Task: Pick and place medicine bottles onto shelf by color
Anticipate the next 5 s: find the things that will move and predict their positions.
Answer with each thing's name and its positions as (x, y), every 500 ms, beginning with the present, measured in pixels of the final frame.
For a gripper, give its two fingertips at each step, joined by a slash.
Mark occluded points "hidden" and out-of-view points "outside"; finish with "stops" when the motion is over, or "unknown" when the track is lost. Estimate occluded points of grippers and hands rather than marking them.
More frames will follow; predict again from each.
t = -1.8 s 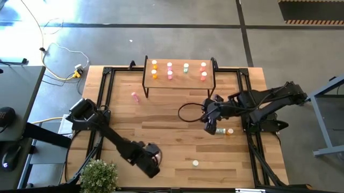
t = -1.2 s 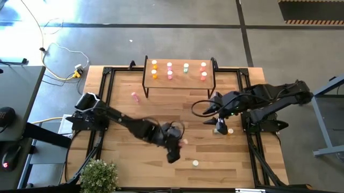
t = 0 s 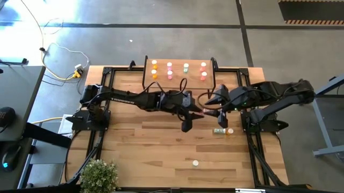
coral red bottle with white cap: (201, 113) (203, 111) (205, 108) (206, 107) (208, 102) (211, 95) hidden hidden hidden (204, 83) (204, 83)
robot's left gripper: (204, 112)/(204, 116) (207, 110)/(207, 113) (207, 108)/(208, 112) (207, 107)/(208, 111) (205, 103)/(206, 111) (193, 83)/(194, 91) (187, 74)/(189, 83) stops
robot's right gripper: (204, 113)/(205, 105) (206, 110)/(208, 102) (206, 109)/(208, 104) (206, 108)/(207, 104) (206, 104)/(208, 101) (210, 87)/(212, 84) (213, 73)/(216, 71) (203, 82)/(207, 80) (205, 86)/(208, 84) (202, 85)/(204, 82) (202, 85)/(204, 83)

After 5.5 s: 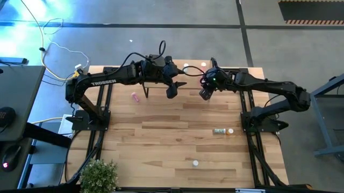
robot's left gripper: (185, 73)/(186, 83) (185, 73)/(186, 83) (185, 74)/(186, 83) (185, 74)/(186, 83) (185, 74)/(186, 83) (178, 79)/(179, 88) (169, 95)/(170, 103) (164, 110)/(167, 118) (162, 122)/(164, 130) (161, 127)/(162, 136) (161, 128)/(162, 137)
robot's right gripper: (201, 85)/(204, 82) (202, 83)/(204, 80) (202, 83)/(205, 81) (202, 84)/(205, 80) (201, 80)/(205, 76) (205, 81)/(209, 78) (209, 108)/(212, 104) (215, 125)/(217, 120) (220, 141)/(221, 135) (208, 157)/(209, 149) (200, 166)/(200, 158)

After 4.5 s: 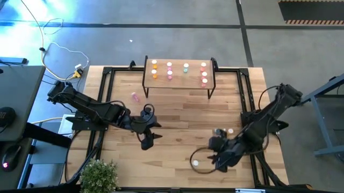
green bottle with white cap: (196, 164) (196, 164) hidden hidden hidden hidden (182, 116) (189, 87) (194, 66) (190, 69) (186, 72)
robot's left gripper: (161, 127)/(162, 136) (161, 128)/(162, 137) (161, 128)/(162, 137) (161, 128)/(162, 137) (161, 128)/(162, 137) (161, 124)/(161, 134) (156, 107)/(157, 116) (156, 95)/(158, 104) (155, 88)/(158, 97) (153, 83)/(157, 91) (152, 82)/(156, 90)
robot's right gripper: (208, 157)/(209, 149) (200, 166)/(200, 158) (196, 167)/(196, 159) (194, 167)/(195, 160) (193, 164)/(194, 161) (191, 163)/(191, 160) (180, 129)/(182, 125) (189, 81)/(191, 78) (194, 64)/(195, 61) (188, 71)/(190, 68) (184, 79)/(185, 76)

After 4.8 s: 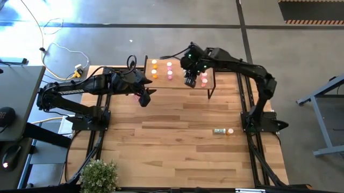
robot's left gripper: (152, 82)/(156, 90) (152, 82)/(156, 90) (152, 83)/(156, 90) (152, 83)/(156, 90) (152, 82)/(156, 89) (146, 83)/(151, 89) (138, 89)/(145, 92) (128, 98)/(136, 99) (125, 106)/(133, 105) (133, 108)/(139, 105) (135, 104)/(140, 100)
robot's right gripper: (185, 77)/(186, 74) (184, 79)/(184, 76) (184, 79)/(185, 76) (184, 78)/(185, 73) (184, 78)/(186, 73) (186, 73)/(188, 68) (192, 61)/(194, 56) (194, 62)/(197, 57) stops

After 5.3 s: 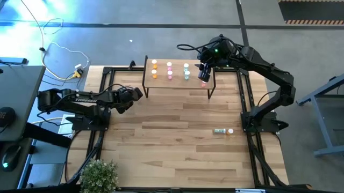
pink bottle with white cap: hidden hidden hidden hidden hidden hidden hidden (136, 81) (144, 79) (153, 81) (162, 87)
robot's left gripper: (133, 102)/(139, 98) (132, 102)/(137, 98) (130, 102)/(136, 97) (129, 101)/(134, 98) (129, 102)/(132, 100) (130, 102)/(132, 101) (136, 99)/(138, 98) (134, 76)/(136, 76) (143, 73)/(145, 75) (155, 84)/(155, 87) (164, 91)/(165, 94)
robot's right gripper: (195, 65)/(197, 59) (194, 63)/(196, 57) (194, 63)/(196, 57) (194, 63)/(196, 58) (194, 63)/(196, 58) (194, 63)/(196, 58) (193, 65)/(195, 59) (193, 64)/(196, 59) (186, 74)/(189, 69) (175, 84)/(177, 76) (166, 88)/(167, 79)

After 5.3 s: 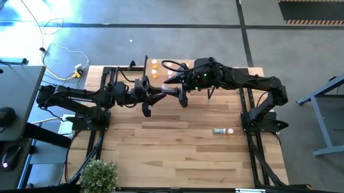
pink bottle with white cap: (164, 88) (164, 88) (164, 88) (174, 75) (183, 62) (191, 59) (184, 70) (176, 77) (173, 78) (169, 82) (169, 83)
robot's left gripper: (166, 92)/(167, 95) (166, 91)/(166, 94) (166, 91)/(166, 94) (166, 89)/(167, 95) (162, 82)/(163, 90) (159, 75)/(162, 82) (157, 71)/(160, 77) stops
robot's right gripper: (164, 92)/(165, 83) (163, 92)/(164, 85) (164, 91)/(164, 86) (164, 90)/(165, 86) (172, 74)/(174, 69) (198, 51)/(201, 48) (181, 70)/(183, 67) (172, 80)/(173, 77) (168, 80)/(170, 77) (168, 83)/(169, 79) (167, 84)/(169, 80)

